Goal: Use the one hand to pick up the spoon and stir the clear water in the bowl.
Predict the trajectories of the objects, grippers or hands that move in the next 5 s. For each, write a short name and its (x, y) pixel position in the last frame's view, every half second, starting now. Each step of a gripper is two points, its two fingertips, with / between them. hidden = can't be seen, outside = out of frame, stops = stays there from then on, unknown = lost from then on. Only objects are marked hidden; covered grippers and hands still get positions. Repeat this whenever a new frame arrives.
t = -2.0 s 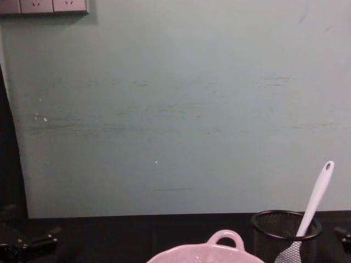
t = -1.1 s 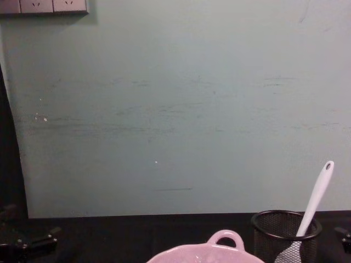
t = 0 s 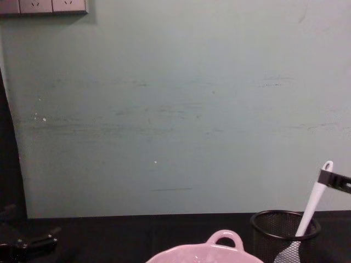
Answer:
white silicone spatula: (305, 224) (305, 224) (305, 224) (304, 223) (301, 210) (295, 179) (292, 159) (293, 154) (269, 165) (217, 194) (177, 227)
robot's right gripper: (323, 177)/outside (303, 157)/(325, 187) (304, 157)/(326, 182) (315, 163)/(328, 177) (321, 166)/(325, 169) (301, 129)/(305, 130) (291, 85)/(295, 85) (291, 86)/(296, 86) (295, 65)/(300, 64) (212, 84)/(217, 83) (174, 162)/(178, 160)

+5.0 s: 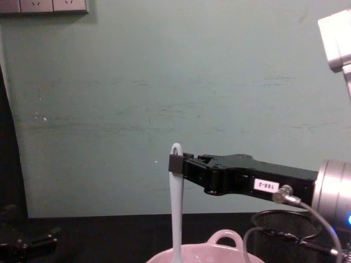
white silicone spatula: (177, 227) (167, 225) (200, 218) (233, 215) (177, 240) (161, 230) (215, 210) (217, 224) (172, 232) (177, 215) (224, 210)
robot's right gripper: (174, 162)/(178, 160) (162, 161)/(166, 159) (195, 158)/(200, 157) (230, 153)/(234, 152) (171, 172)/(176, 170) (151, 161)/(156, 160) (210, 151)/(214, 150) (212, 160)/(216, 158) (167, 163)/(173, 161) (176, 152)/(180, 151) (231, 148)/(235, 147)

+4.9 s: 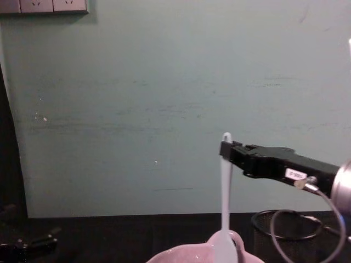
white silicone spatula: (225, 206) (219, 226) (165, 237) (195, 216) (211, 219) (220, 218) (224, 214) (228, 210) (204, 221) (175, 234) (201, 223)
robot's right gripper: (224, 147)/(228, 146) (215, 161)/(220, 160) (158, 168)/(164, 166) (188, 155)/(193, 154) (226, 152)/(231, 151) (171, 166)/(176, 165) (143, 163)/(148, 161) (207, 150)/(212, 149) (213, 155)/(218, 154) (158, 165)/(163, 163) (186, 157)/(191, 155)

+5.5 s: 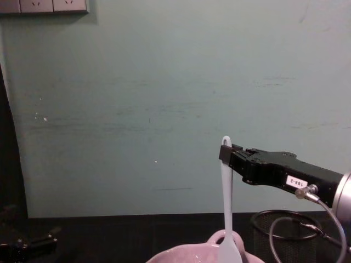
white silicone spatula: (228, 212) (177, 231) (166, 232) (206, 217) (189, 225) (158, 212) (201, 151) (259, 120) (273, 164) (284, 200) (288, 207)
robot's right gripper: (224, 151)/(229, 150) (169, 169)/(174, 168) (138, 167)/(143, 166) (202, 154)/(207, 153) (197, 157)/(202, 156) (142, 146)/(148, 144) (187, 77)/(193, 76) (261, 44)/(266, 44) (277, 89)/(282, 89) (283, 137)/(288, 137) (299, 143)/(303, 145)

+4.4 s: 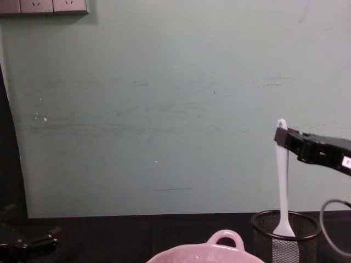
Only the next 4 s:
white silicone spatula: (284, 198) (287, 206) (291, 213) (299, 217) (307, 219) stops
robot's right gripper: (280, 134)/(285, 134) (298, 143)/(302, 144) (301, 152)/(305, 154) (315, 162)/(319, 164) (322, 157)/(330, 163) (325, 158)/(349, 171) (342, 178)/outside outside (344, 226)/outside

